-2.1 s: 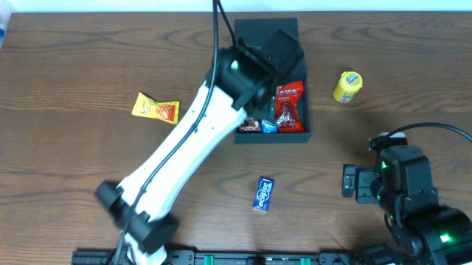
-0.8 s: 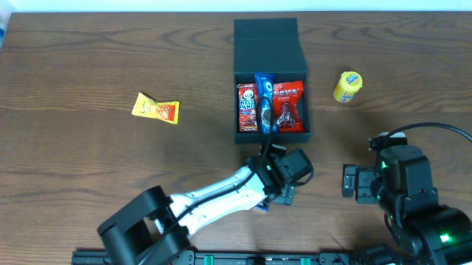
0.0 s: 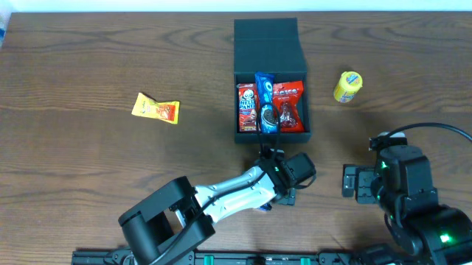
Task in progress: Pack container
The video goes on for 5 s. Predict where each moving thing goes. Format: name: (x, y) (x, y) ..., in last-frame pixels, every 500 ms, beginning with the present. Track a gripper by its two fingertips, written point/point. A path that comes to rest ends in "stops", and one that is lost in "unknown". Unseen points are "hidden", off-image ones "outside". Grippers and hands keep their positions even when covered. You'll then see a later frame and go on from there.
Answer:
blue Eclipse gum pack: (263, 194) (266, 194) (267, 194) hidden hidden hidden (251, 114) stops
left gripper: (253, 198)/(288, 201) (257, 197)/(282, 200) (259, 197)/(279, 200) (258, 184)/(276, 186) (254, 162)/(273, 165) (251, 141)/(269, 143) (246, 122)/(264, 125) (244, 116)/(263, 119) stops

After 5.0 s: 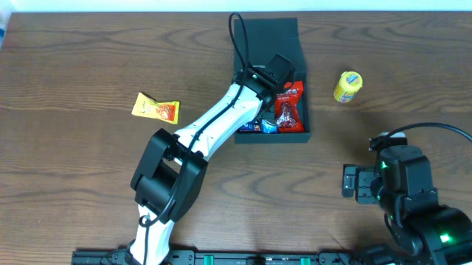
yellow snack packet: (156, 109) (156, 109) (156, 109) (156, 109) (156, 109) (156, 109) (156, 110) (156, 112) (159, 112) (163, 110) (176, 105)
left gripper: (241, 116)/(266, 119) (227, 115)/(251, 119) (195, 107)/(206, 124) (163, 99)/(162, 128) (161, 95)/(154, 126) (162, 94)/(154, 127) (161, 97)/(153, 128) (160, 104)/(153, 122) (162, 106)/(156, 119) (165, 105)/(159, 118) (177, 99)/(170, 114)

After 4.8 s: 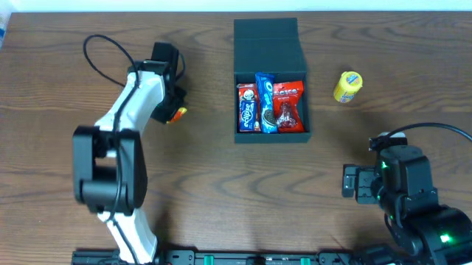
yellow snack packet: (166, 109) (224, 135) (255, 163) (255, 169) stops
left gripper: (167, 104)/(162, 118) (220, 119)/(231, 127) (257, 135)/(278, 139) (261, 143)/(274, 155) (260, 153)/(259, 179) (259, 160)/(248, 197) (260, 157)/(250, 191) (259, 156)/(249, 187) (259, 159)/(251, 183) (259, 161)/(252, 181) (260, 161)/(253, 179)

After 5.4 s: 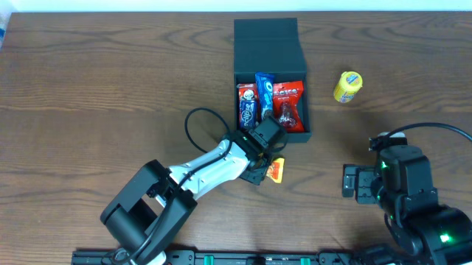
yellow snack packet: (261, 166) (269, 163) (274, 148) (274, 125) (274, 112) (274, 107) (276, 108) hidden hidden hidden (279, 107)
left gripper: (262, 160)/(255, 178) (266, 159)/(259, 179) (268, 146)/(267, 162) (268, 124)/(281, 131) (268, 111)/(286, 114) (266, 107)/(283, 110) (265, 108)/(287, 111) (272, 113)/(298, 119) (284, 121)/(313, 128) (276, 130)/(304, 136) (214, 166)/(244, 172)

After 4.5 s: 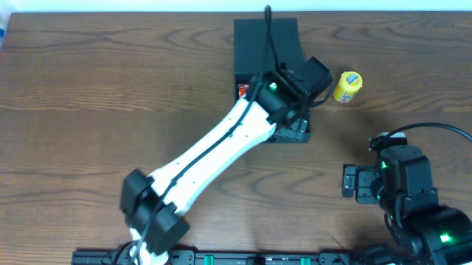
left gripper: (275, 130)/(303, 137) (210, 169)/(240, 174) (196, 171)/(225, 177) stops
right gripper: (348, 177)/(404, 177) (348, 177)/(404, 177) (347, 170)/(403, 171) (344, 153)/(402, 155) (341, 137)/(395, 141) (338, 122)/(387, 127) (335, 107)/(380, 113) (335, 97)/(378, 102) (332, 90)/(372, 93) (339, 88)/(365, 91) (339, 88)/(366, 91)

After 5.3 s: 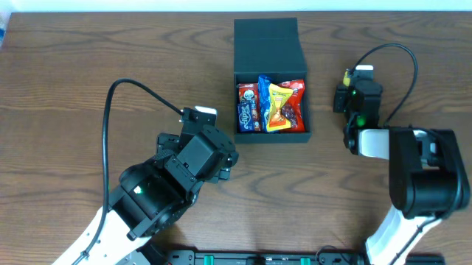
small yellow bottle: (353, 82) (358, 75) (330, 97) (294, 126) (294, 125) (299, 121) (302, 117) (301, 112) (299, 111) (297, 114) (297, 115)
right gripper: (340, 88)/(366, 91) (346, 83)/(372, 85) (320, 107)/(346, 105) (285, 122)/(307, 124) (283, 116)/(306, 119) (288, 111)/(311, 113) (293, 107)/(315, 108) (291, 103)/(313, 104) (288, 102)/(311, 103) (285, 103)/(312, 104) (281, 100)/(316, 100)

